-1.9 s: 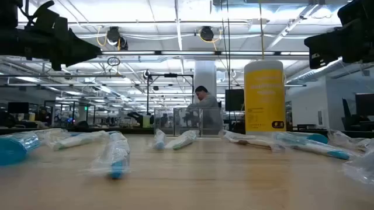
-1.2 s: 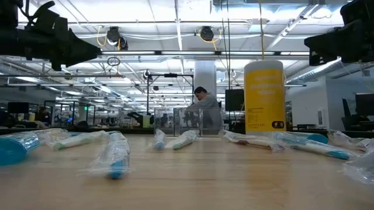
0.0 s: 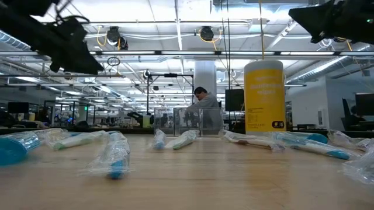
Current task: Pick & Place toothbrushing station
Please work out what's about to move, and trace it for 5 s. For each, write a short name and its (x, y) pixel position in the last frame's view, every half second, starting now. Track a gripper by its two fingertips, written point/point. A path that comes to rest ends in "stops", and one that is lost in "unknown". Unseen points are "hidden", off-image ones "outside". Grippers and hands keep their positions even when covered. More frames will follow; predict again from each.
wrapped light blue toothbrush: (93, 134) (93, 134) (93, 134) (100, 124) (138, 72) (156, 63) (161, 83) (166, 102) (168, 110) stops
robot's left gripper: (99, 75)/(105, 72) (96, 125)/(103, 126) (98, 136)/(105, 136) (112, 128)/(113, 128) (156, 37)/(156, 37) (163, 46)/(164, 46) (175, 74)/(175, 74) (177, 92)/(178, 92) (173, 89)/(177, 90) (161, 65)/(168, 65) (141, 36)/(144, 31)
robot's right gripper: (287, 14)/(287, 14) (273, 29)/(273, 29) (272, 31)/(272, 31) (272, 31)/(272, 31) (272, 31)/(272, 31) (272, 31)/(272, 31) (271, 33)/(271, 33) (268, 43)/(268, 44) stops

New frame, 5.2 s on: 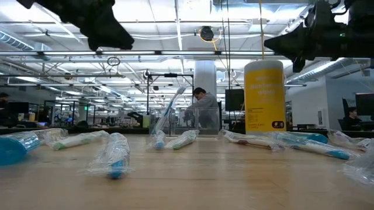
wrapped green and white toothbrush: (81, 140) (81, 140) (81, 140) (81, 140) (84, 139) (88, 139) stops
robot's left gripper: (132, 47)/(133, 41) (131, 66)/(131, 61) (66, 86)/(51, 79) (46, 126)/(9, 118) (39, 147)/outside (47, 147)/(6, 149) (52, 137)/(10, 140) (41, 139)/(1, 140) (19, 141)/outside (19, 140)/outside (55, 106)/(19, 110)
robot's right gripper: (264, 41)/(264, 41) (230, 27)/(230, 27) (217, 33)/(217, 34) (216, 38)/(216, 38) (216, 36)/(216, 36) (216, 36)/(216, 37) (216, 37)/(216, 37) (216, 46)/(216, 46) (219, 36)/(219, 36) (221, 32)/(221, 32) (219, 36)/(219, 36)

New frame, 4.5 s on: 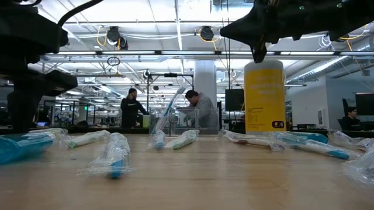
blue mouthwash bottle: (23, 146) (23, 146) (23, 146) (22, 146) (19, 146) (17, 146) (60, 122) (103, 97) (147, 73) (160, 70) (174, 66)
robot's left gripper: (19, 140)/outside (55, 106)/(19, 110) (60, 130)/(23, 138) (57, 132)/(19, 140) (53, 150)/(13, 158) (49, 153)/(8, 162) (41, 155)/(19, 160) (86, 112)/(71, 119) (148, 66)/(141, 75) (164, 67)/(158, 75) (174, 63)/(167, 71)
robot's right gripper: (221, 32)/(221, 32) (219, 36)/(219, 36) (219, 36)/(219, 36) (220, 39)/(220, 40) (220, 41)/(220, 41) (220, 41)/(220, 41) (220, 41)/(220, 41) (220, 39)/(220, 39) (216, 49)/(216, 53) (184, 45)/(187, 61) (173, 55)/(178, 71)

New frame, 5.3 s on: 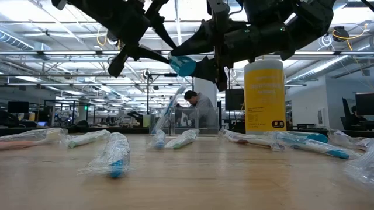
blue mouthwash bottle: (182, 64) (182, 67) (184, 68) (188, 66) (196, 63) (199, 62) (198, 60) (196, 55) (196, 54) (194, 60) (190, 69)
robot's left gripper: (180, 54)/(174, 62) (180, 54)/(175, 62) (184, 45)/(173, 63) (166, 32)/(158, 48) (163, 35)/(157, 26) (188, 45)/(185, 34) (192, 45)/(189, 33) (192, 44)/(189, 33) (192, 38)/(190, 32) (191, 43)/(190, 38) (187, 57)/(187, 54)
robot's right gripper: (173, 55)/(178, 71) (175, 61)/(177, 69) (175, 63)/(177, 69) (185, 59)/(186, 64) (191, 57)/(192, 61) (191, 56)/(191, 60) (189, 52)/(190, 57) (187, 47)/(188, 52) (187, 46)/(188, 51) (189, 49)/(189, 55) (213, 56)/(213, 66)

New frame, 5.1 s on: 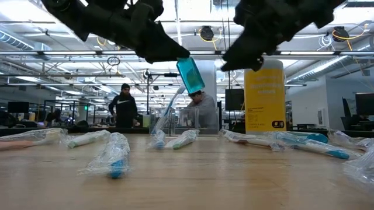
blue mouthwash bottle: (189, 71) (185, 85) (182, 99) (178, 113) (178, 116) (177, 119) stops
robot's left gripper: (188, 58)/(189, 55) (182, 62)/(185, 61) (183, 100)/(186, 101) (180, 103)/(184, 102) (180, 111)/(184, 111) (180, 110)/(184, 110) (176, 89)/(183, 89) (167, 70)/(163, 62) (141, 86)/(139, 82) (127, 79)/(120, 73) (125, 65)/(113, 61)
robot's right gripper: (225, 59)/(224, 70) (230, 64)/(227, 72) (229, 61)/(227, 69) (229, 62)/(227, 69) (230, 61)/(227, 69) (230, 61)/(227, 69) (229, 61)/(227, 69) (225, 65)/(224, 74) (219, 53)/(218, 64) (218, 15)/(215, 32) (218, 15)/(219, 31)

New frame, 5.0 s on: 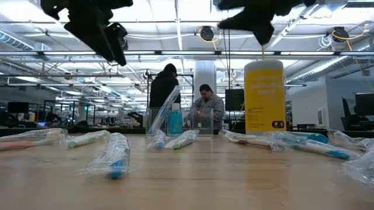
wrapped dark red toothbrush: (250, 141) (250, 141) (255, 139) (264, 139) (212, 78) (194, 68) (199, 93) (203, 108) stops
clear three-compartment organizer: (179, 122) (179, 122) (179, 122) (179, 122) (179, 122) (180, 122) (182, 122) (187, 122) stops
wrapped teal and white toothbrush: (316, 146) (316, 146) (317, 146) (331, 142) (327, 141) stops
robot's left gripper: (125, 65)/(113, 61) (145, 73)/(136, 68) (173, 40)/(171, 34) (129, 76)/(128, 73) (111, 65)/(104, 59) (117, 44)/(118, 40) (117, 45)/(117, 40) (117, 45)/(118, 40) (116, 45)/(118, 40) (115, 43)/(115, 34) (113, 39)/(113, 29)
robot's right gripper: (218, 15)/(219, 31) (231, 110)/(237, 113) (231, 143)/(238, 142) (233, 144)/(233, 144) (179, 76)/(180, 76) (184, 47)/(185, 47) (187, 79)/(188, 79) (189, 89)/(190, 88) (188, 86)/(196, 85) (192, 63)/(201, 62) (227, 77)/(233, 81)

